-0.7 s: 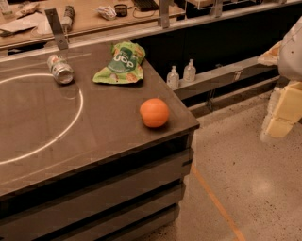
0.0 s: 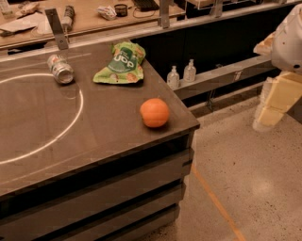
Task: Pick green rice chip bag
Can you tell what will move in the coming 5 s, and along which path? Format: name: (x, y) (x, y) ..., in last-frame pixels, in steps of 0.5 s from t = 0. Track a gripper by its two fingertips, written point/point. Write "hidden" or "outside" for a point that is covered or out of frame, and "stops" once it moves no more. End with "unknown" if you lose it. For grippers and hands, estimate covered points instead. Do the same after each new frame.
robot gripper: (254, 50)/(259, 129) (223, 26)/(231, 95) (196, 12)/(204, 70) (171, 3)/(179, 50) (152, 0)/(164, 54) (137, 22)/(164, 71) (129, 34)/(165, 78) (122, 41)/(166, 79) (116, 44)/(166, 75) (109, 46)/(162, 69) (99, 48)/(152, 65)

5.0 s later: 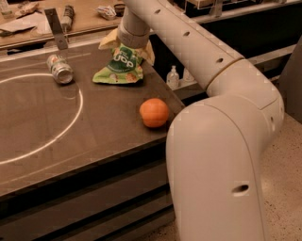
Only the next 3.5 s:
green rice chip bag: (122, 65) (121, 65) (119, 65) (118, 65) (119, 63) (121, 60) (125, 53) (127, 48)
robot gripper: (99, 48)/(152, 65) (105, 57)/(141, 66) (107, 62)/(134, 67) (108, 62)/(132, 67) (109, 60)/(132, 65) (114, 55)/(133, 60) (120, 41)/(135, 48) (122, 32)/(137, 39)

